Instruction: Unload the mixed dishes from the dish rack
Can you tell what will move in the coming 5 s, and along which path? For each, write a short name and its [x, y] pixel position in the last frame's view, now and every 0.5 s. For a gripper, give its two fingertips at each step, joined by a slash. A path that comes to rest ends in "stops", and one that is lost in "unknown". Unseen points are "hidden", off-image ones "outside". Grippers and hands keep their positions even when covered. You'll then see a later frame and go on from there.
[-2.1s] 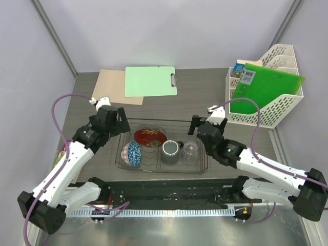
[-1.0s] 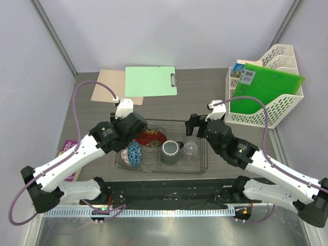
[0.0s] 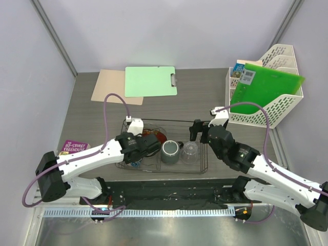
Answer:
blue patterned bowl: [132, 154] [132, 154] [132, 154] [131, 149] [131, 145] [132, 145] [132, 145] [133, 144] [135, 143] [137, 143] [135, 135]
robot's left gripper: [125, 148]/[130, 148] [125, 149]/[127, 149] [124, 149]/[126, 149] [122, 141]/[123, 141] [121, 119]/[121, 119] [112, 138]/[130, 136] [117, 146]/[128, 143] [120, 150]/[127, 147] [123, 147]/[124, 147] [124, 146]/[125, 146] [124, 138]/[124, 138]

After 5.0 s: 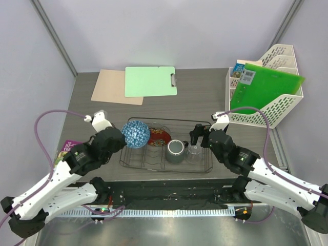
blue patterned bowl: [135, 134] [116, 103] [100, 105] [97, 107] [94, 106] hidden hidden [93, 105] stops
robot's left gripper: [123, 135]/[124, 135] [103, 103]/[104, 103] [92, 111]/[92, 111] [88, 113]/[89, 113] [83, 116]/[87, 111] [77, 106]/[85, 90] [119, 103]/[136, 94] [127, 117]/[147, 115] [141, 124]/[154, 131] [136, 119]/[153, 124] [117, 117]/[134, 115]
robot's right gripper: [191, 132]/[209, 131] [189, 132]/[207, 131] [188, 136]/[204, 135] [189, 137]/[205, 137] [188, 139]/[204, 138] [186, 137]/[203, 136] [181, 128]/[198, 126] [181, 121]/[199, 121] [185, 123]/[202, 123] [182, 120]/[202, 119] [171, 131]/[186, 121]

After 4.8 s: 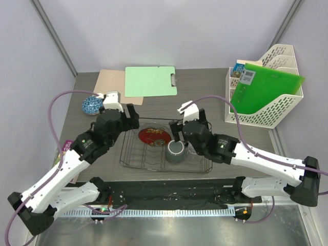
robot's left gripper: [121, 116]/[138, 115] [117, 123]/[134, 120] [115, 127]/[132, 125] [116, 129]/[132, 127] [116, 130]/[133, 127] [116, 130]/[133, 128] stops
robot's right gripper: [175, 127]/[194, 119] [163, 133]/[176, 123] [155, 137]/[164, 128] [156, 136]/[160, 131] [158, 132]/[158, 132] [157, 135]/[160, 131] [158, 133]/[158, 133] [158, 128]/[162, 124] [158, 129]/[167, 119] [157, 131]/[163, 124] [160, 130]/[160, 129]

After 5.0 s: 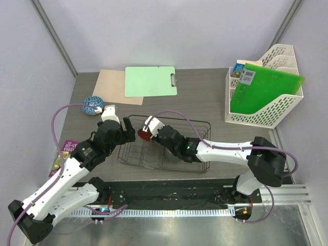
red floral plate: [153, 136] [153, 135] [154, 133] [156, 132] [158, 130] [163, 125] [166, 121] [169, 106] [166, 101] [161, 101] [159, 103]
wire dish rack: [165, 144] [163, 147] [165, 146] [167, 145] [170, 143] [175, 139] stops
dark grey mug: [174, 151] [171, 155] [171, 158] [171, 159] [173, 160] [176, 157] stops
clear drinking glass: hidden [188, 159] [188, 160] [189, 160] [191, 160] hidden hidden [195, 161] stops
clear glass plate: hidden hidden hidden hidden [163, 125] [167, 121] stops
robot's left gripper: [118, 132]/[134, 130] [119, 133]/[134, 130] [121, 135]/[136, 132] [129, 140]/[142, 137] [132, 139]/[146, 136] [136, 134]/[149, 130] [137, 132]/[150, 128] [136, 131]/[149, 127] [127, 124]/[141, 119] [120, 118]/[136, 113] [129, 114]/[144, 111]
robot's right gripper: [159, 130]/[160, 129] [162, 130]/[162, 129] [163, 128]/[163, 128] [165, 126]/[166, 126] [167, 125]/[167, 125] [169, 121]/[169, 121] [170, 117]/[170, 117] [176, 106]/[177, 106] [190, 93]/[191, 93] [175, 94]/[176, 94] [173, 102]/[173, 102]

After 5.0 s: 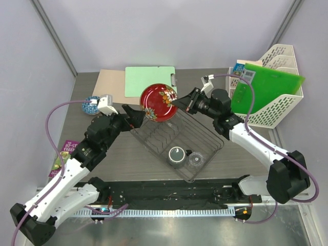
red floral plate: [159, 103] [155, 107] [154, 108] [150, 103] [134, 80] [128, 81] [127, 86] [127, 88] stops
robot's left gripper: [129, 114]/[144, 111] [138, 110]/[146, 109] [143, 104]/[143, 104] [142, 104]/[142, 104] [123, 77]/[123, 76] [120, 82]/[120, 82] [115, 89]/[119, 85] [112, 81]/[118, 75] [132, 98]/[141, 94] [136, 101]/[145, 99] [134, 106]/[144, 103]
robot's right gripper: [173, 102]/[173, 102] [166, 107]/[166, 107] [166, 107]/[166, 107] [170, 104]/[180, 106] [182, 107]/[194, 108] [190, 117]/[203, 117] [189, 118]/[202, 118] [194, 119]/[210, 121] [212, 130]/[227, 137] [214, 142]/[228, 152] [212, 148]/[217, 151]

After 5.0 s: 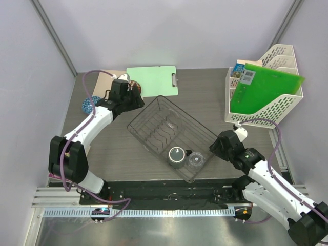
wire dish rack: [176, 138] [172, 142] [169, 141] [169, 137] stops
dark grey mug: [177, 157] [179, 160] [179, 158] [180, 154] [182, 153] [184, 153] [184, 153] [184, 153] [184, 153] hidden hidden
clear drinking glass: [195, 161] [197, 162] [198, 157] [198, 152] [200, 149] [201, 149] [201, 149] [201, 149] hidden [201, 149] [201, 149]
clear glass plate: [169, 122] [162, 126] [158, 125] [157, 123] [159, 124] stops
robot's left gripper: [134, 106]/[144, 103] [134, 106]/[144, 103] [135, 114]/[144, 111] [134, 116]/[139, 115] [135, 120]/[142, 119] [133, 122]/[142, 120] [119, 110]/[135, 105] [112, 119]/[128, 112] [110, 129]/[126, 123] stops
robot's right gripper: [211, 147]/[218, 151] [215, 146]/[216, 147] [215, 142]/[216, 142] [213, 132]/[213, 132] [210, 131]/[216, 132] [210, 127]/[221, 129] [211, 116]/[222, 117] [177, 121]/[188, 115] [174, 127]/[182, 121] [162, 134]/[169, 127] [160, 130]/[166, 124]

